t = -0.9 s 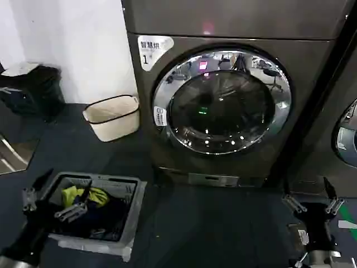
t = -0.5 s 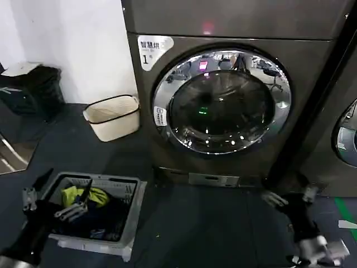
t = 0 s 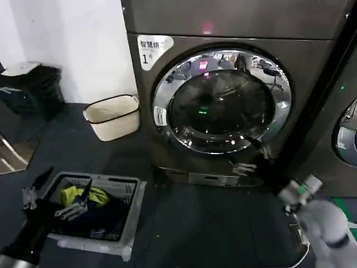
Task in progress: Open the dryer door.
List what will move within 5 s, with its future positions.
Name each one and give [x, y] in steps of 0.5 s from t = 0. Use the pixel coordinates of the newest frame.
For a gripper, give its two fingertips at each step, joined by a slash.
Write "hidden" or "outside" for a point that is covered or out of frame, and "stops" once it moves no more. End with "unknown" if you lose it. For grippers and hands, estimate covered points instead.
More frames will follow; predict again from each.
round chrome and glass dryer door: [222, 102] [222, 102] [222, 102] [222, 102] [222, 107] [222, 113] [227, 124] [235, 135] [238, 140] [249, 150] [291, 170]
left gripper: [53, 167]/[91, 179] [59, 175]/[95, 187] [61, 177]/[97, 189] [61, 178]/[97, 190] [66, 167]/[102, 180] [73, 152]/[109, 166] [99, 144]/[130, 160] [139, 141]/[159, 163] [173, 144]/[189, 165] [202, 154]/[216, 187] [240, 167]/[256, 201]
right gripper: [229, 161]/[245, 136] [195, 145]/[216, 123] [169, 136]/[190, 116] [155, 135]/[174, 115] [157, 151]/[172, 124] [164, 171]/[173, 135] [179, 200]/[185, 161] [200, 225]/[209, 183] [229, 227]/[233, 187] [312, 197]/[308, 173] outside

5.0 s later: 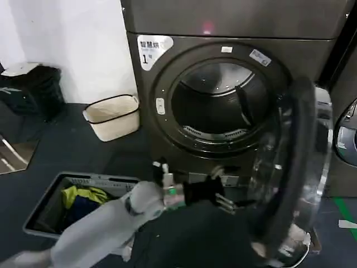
round chrome and glass dryer door: [291, 170] [323, 170] [337, 160] [341, 152] stops
left gripper: [240, 167]/[256, 201] [286, 166]/[300, 202] [330, 167]/[350, 203] [312, 156]/[329, 185] [331, 143]/[356, 178] [336, 154]/[339, 210] [243, 158]/[246, 199] [163, 167]/[165, 201] [108, 178]/[104, 213] [81, 182]/[74, 220] [74, 184]/[64, 224]

